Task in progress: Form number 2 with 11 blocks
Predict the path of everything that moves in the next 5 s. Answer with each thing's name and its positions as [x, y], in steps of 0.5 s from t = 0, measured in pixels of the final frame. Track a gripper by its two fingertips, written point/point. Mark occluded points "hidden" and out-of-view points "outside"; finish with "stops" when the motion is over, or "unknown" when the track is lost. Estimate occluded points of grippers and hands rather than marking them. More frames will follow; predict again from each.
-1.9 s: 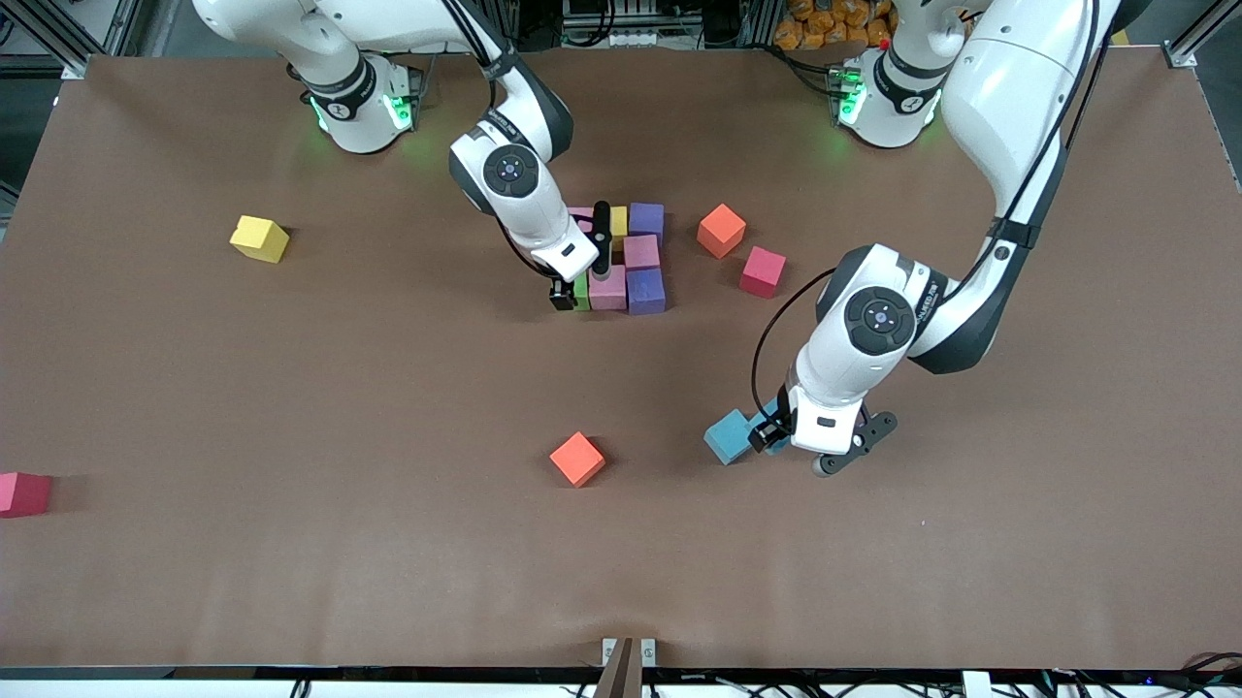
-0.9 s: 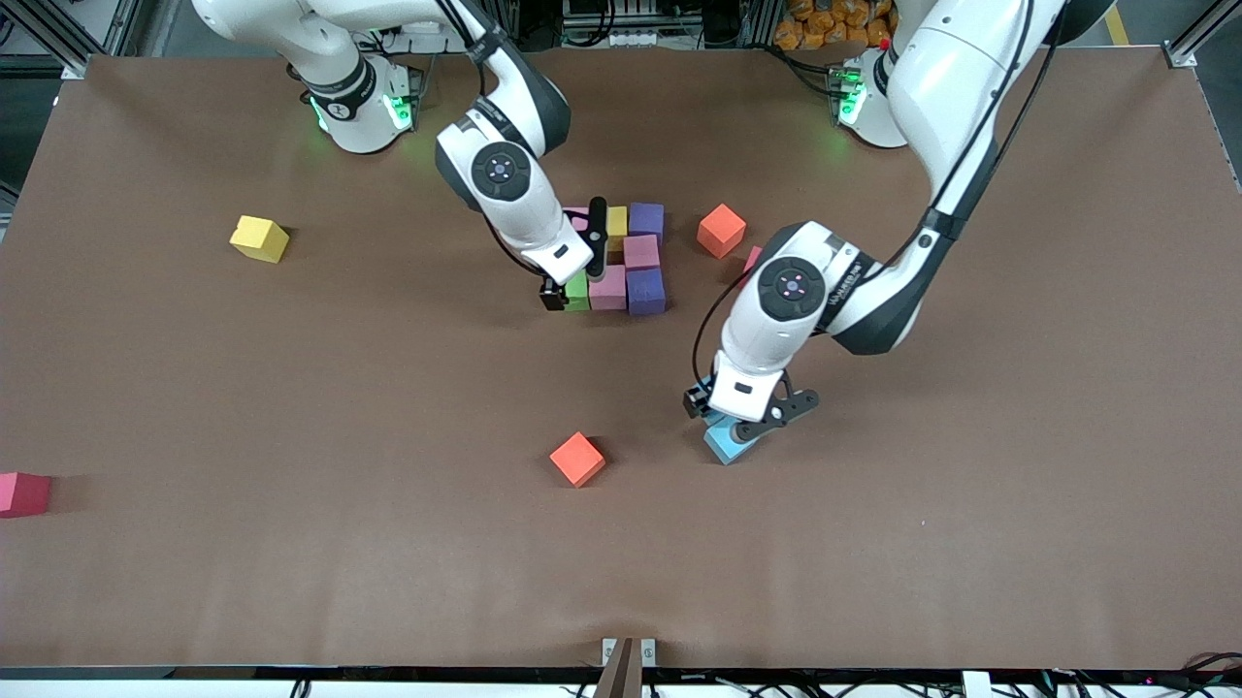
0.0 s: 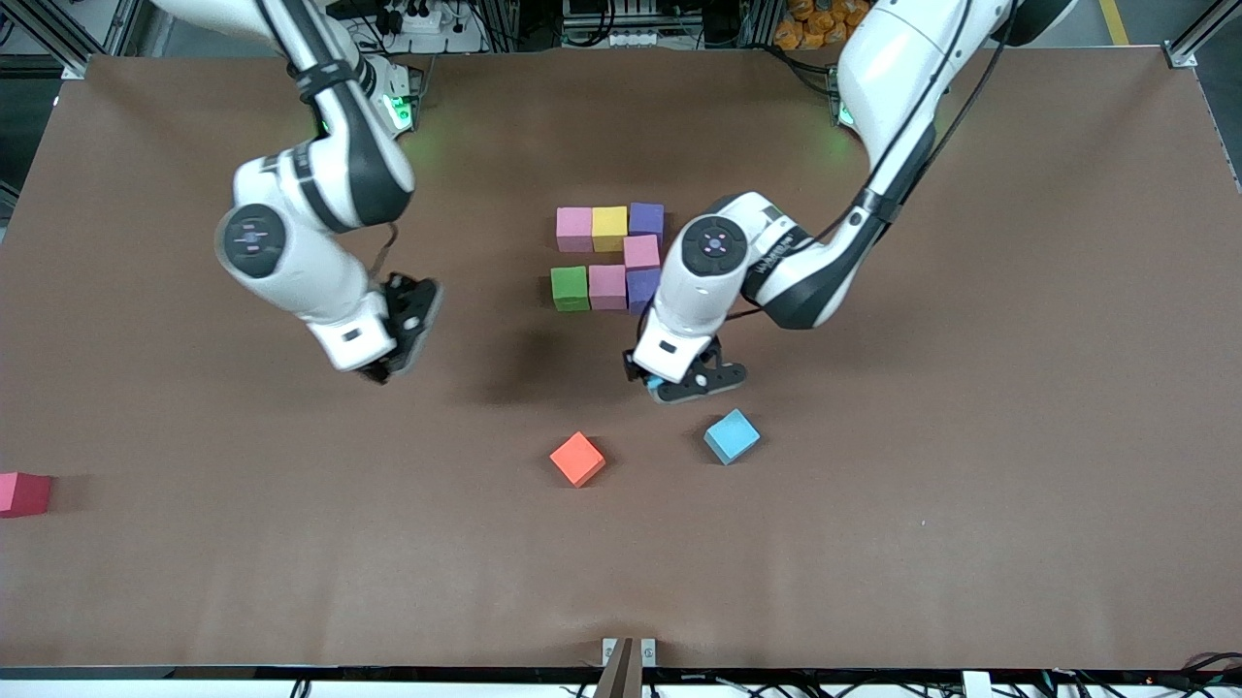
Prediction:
light blue block: [662, 376] hidden hidden hidden hidden hidden [574, 330] stops
robot's left gripper: [644, 381]/[677, 372] [594, 359]/[626, 355] [574, 361]/[606, 359] [563, 348]/[595, 347] [559, 343]/[591, 344] [555, 338]/[587, 340] [556, 336]/[587, 338] [552, 329]/[583, 331] [550, 327]/[581, 329] stops
robot's right gripper: [402, 368]/[425, 315] [335, 425]/[376, 377] [320, 424]/[377, 393] stops

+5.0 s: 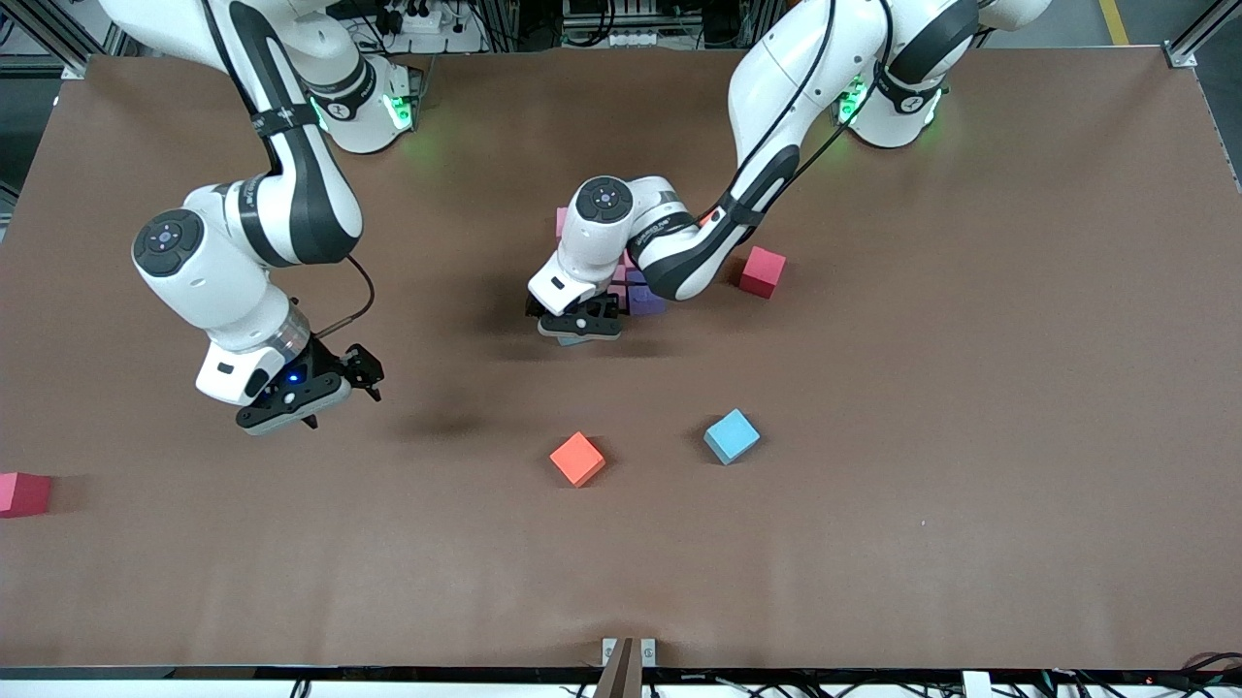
robot's left gripper: [541, 324]/[590, 327] [536, 321]/[584, 325] [534, 322]/[582, 326] [534, 324]/[583, 328] [541, 325]/[589, 328] [537, 324]/[586, 328] [535, 325]/[585, 328] [540, 330]/[592, 332] [608, 377]/[660, 364] [720, 438]/[762, 404] [741, 446]/[775, 406]
robot's right gripper: [315, 423]/[374, 398] [315, 424]/[374, 399] [315, 425]/[374, 400] [315, 425]/[373, 400] [311, 431]/[371, 405] [306, 440]/[369, 411] [311, 446]/[375, 415] [357, 439]/[417, 407] [412, 453]/[465, 421] [511, 443]/[559, 412] [554, 430]/[600, 400]

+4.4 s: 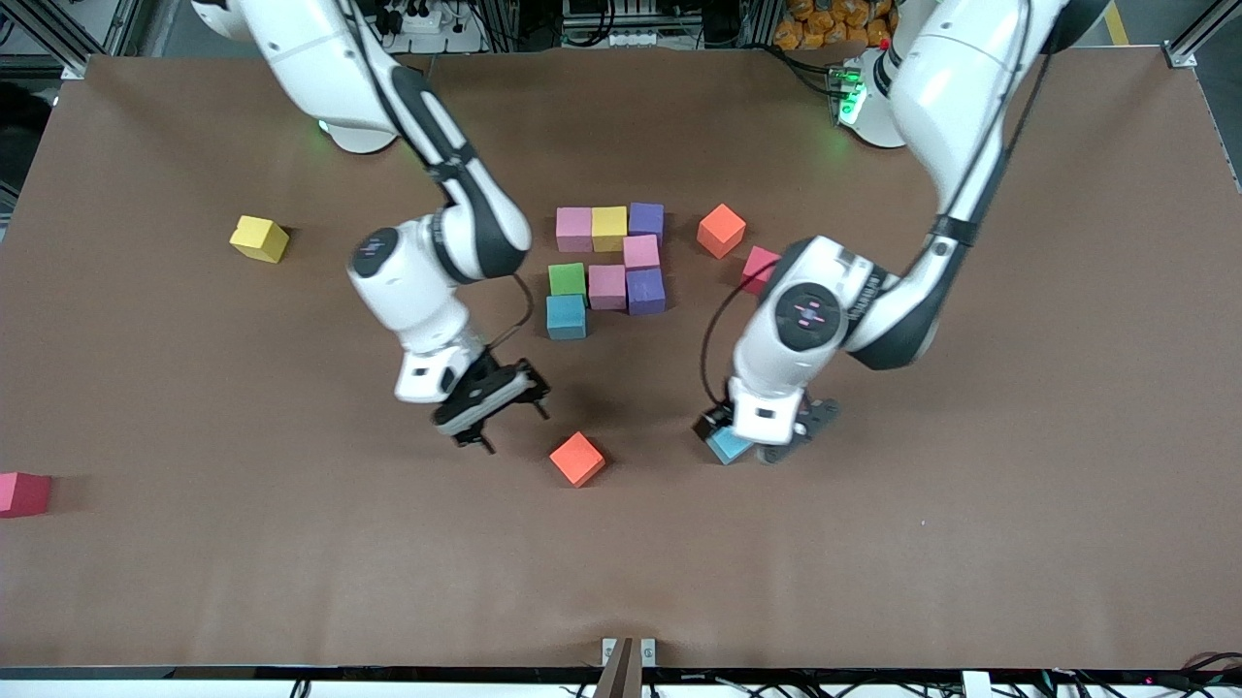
orange block: [576, 459] [576, 459] [576, 459] [576, 459] [576, 459] [576, 459] [580, 458] [578, 463] [549, 478] [531, 423] [536, 384]
robot's left gripper: [708, 432]/[751, 400] [737, 443]/[772, 404] [735, 461]/[767, 422] [720, 468]/[751, 430] [717, 466]/[748, 429] [711, 458]/[739, 428] [717, 457]/[739, 434] [721, 460]/[743, 437] stops
robot's right gripper: [493, 450]/[542, 418] [550, 428]/[596, 398] [567, 442]/[613, 412] [550, 471]/[598, 442] [555, 473]/[602, 444] [558, 471]/[604, 443] [565, 473]/[603, 450] [569, 475]/[596, 459] [536, 491]/[564, 476] [511, 431]/[540, 422] [514, 391]/[543, 385]

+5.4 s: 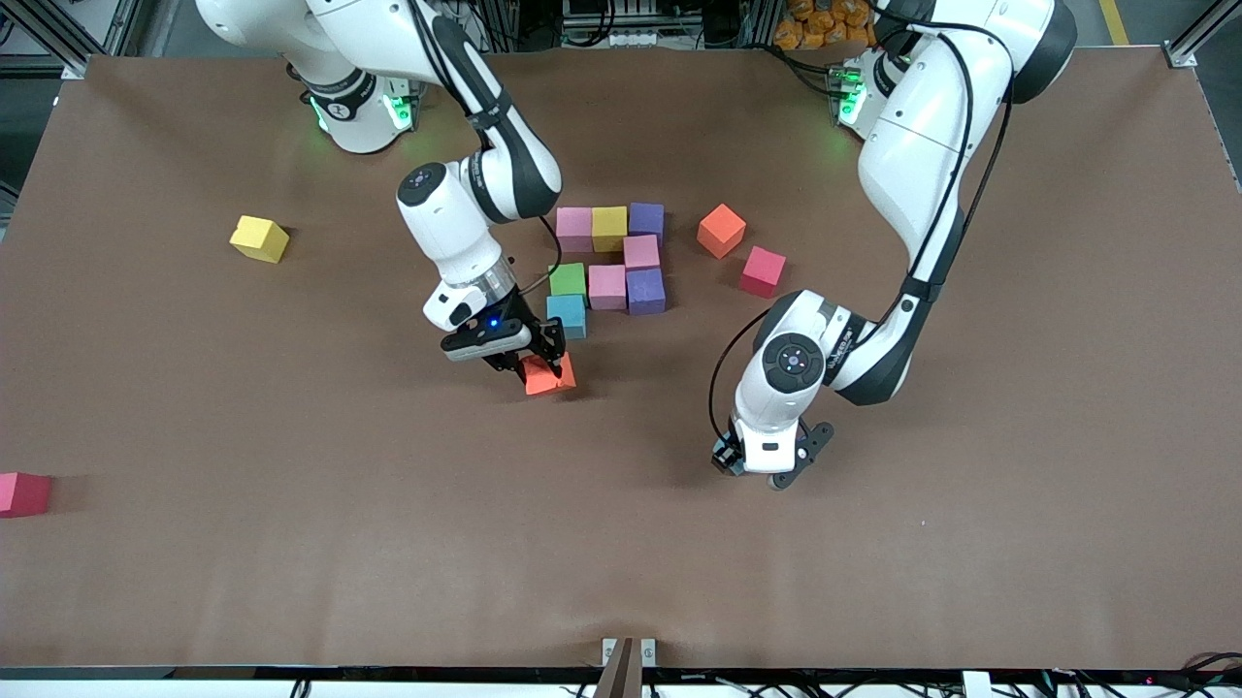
light blue block: [736, 448] [736, 448] [736, 448] [736, 448] [736, 448] [736, 448] [763, 457] [795, 468] [792, 467] [786, 465] [775, 461]
orange block: [547, 372] [535, 378] [513, 397] [524, 392] [546, 383] [552, 379] [558, 372] [564, 365] stops
robot's left gripper: [727, 462]/[748, 439] [726, 462]/[748, 438] [726, 461]/[748, 437] [726, 461]/[747, 437] [726, 461]/[748, 437] [726, 461]/[747, 437] [743, 464]/[764, 439] [789, 482]/[807, 454] [783, 480]/[803, 453] [778, 478]/[798, 451] [772, 476]/[792, 449]
robot's right gripper: [530, 381]/[558, 375] [519, 385]/[547, 380] [493, 407]/[524, 399] [504, 399]/[536, 395] [528, 387]/[559, 386] [535, 387]/[564, 385] [546, 374]/[575, 372] [548, 372]/[576, 370] [548, 372]/[576, 370] [537, 370]/[583, 367] [535, 370]/[585, 366]

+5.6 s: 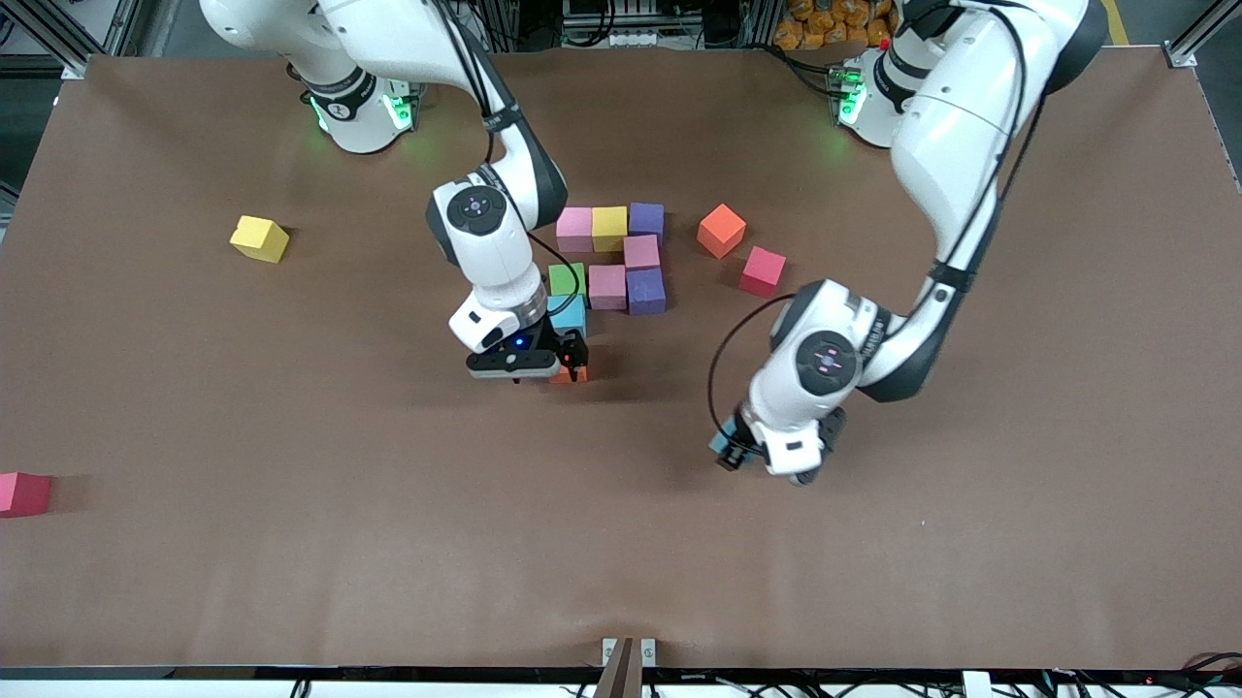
light blue block: [734, 442] [686, 401] [664, 373] [645, 355] [628, 352] [615, 359] [608, 363] stops
robot's left gripper: [724, 455]/[740, 426] [683, 417]/[692, 385] [663, 385]/[663, 353] [641, 361]/[636, 331] [628, 366]/[626, 336] [609, 376]/[610, 346] stops
robot's right gripper: [518, 379]/[571, 378] [459, 393]/[518, 387] [388, 408]/[450, 397] [285, 432]/[353, 413] [233, 422]/[301, 400] [221, 389]/[292, 371] [212, 369]/[284, 353] [219, 367]/[291, 349] [230, 352]/[302, 333] stops

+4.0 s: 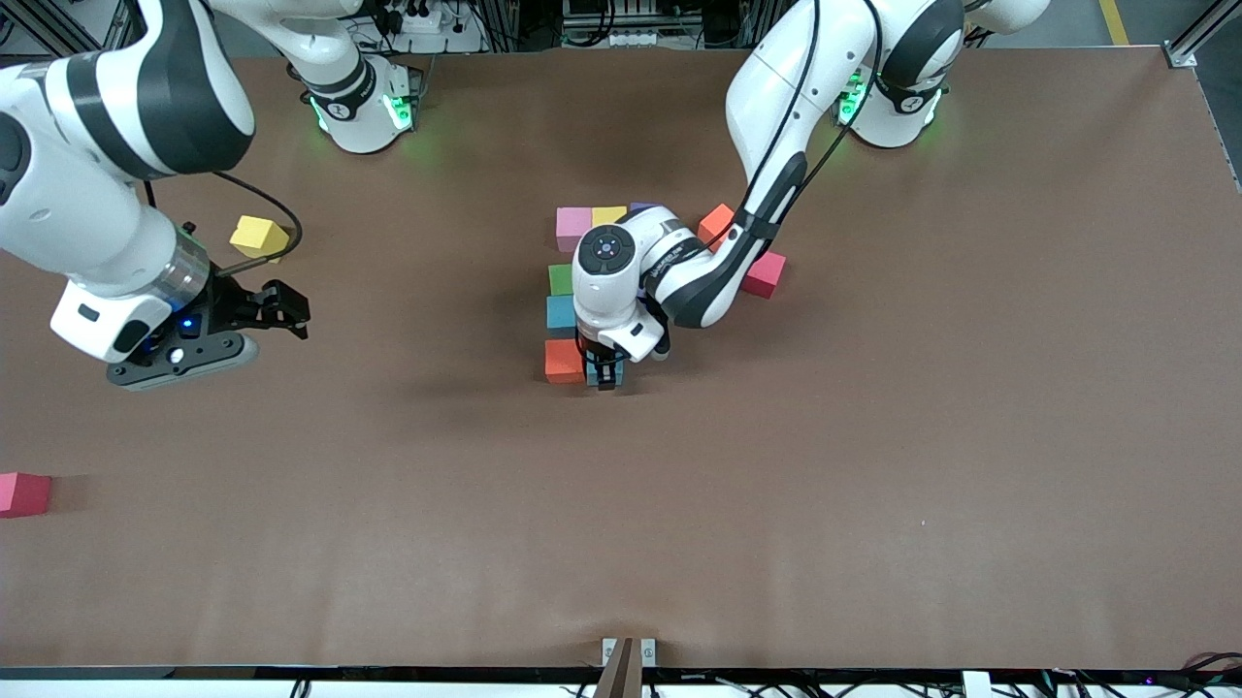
robot's left gripper: [603, 382]/[600, 352] [603, 382]/[600, 352] [605, 384]/[601, 349] [604, 383]/[600, 348] [599, 371]/[596, 335] [599, 366]/[596, 329] [610, 365]/[610, 326] [657, 349]/[659, 310] [703, 317]/[712, 279] [735, 282]/[748, 248] [731, 262]/[747, 230]
robot's right gripper: [229, 353]/[301, 334] [237, 347]/[310, 325] [235, 348]/[309, 326] [231, 349]/[306, 327] [221, 351]/[296, 329] [204, 351]/[281, 331] [200, 348]/[277, 329] [192, 349]/[270, 330] stops

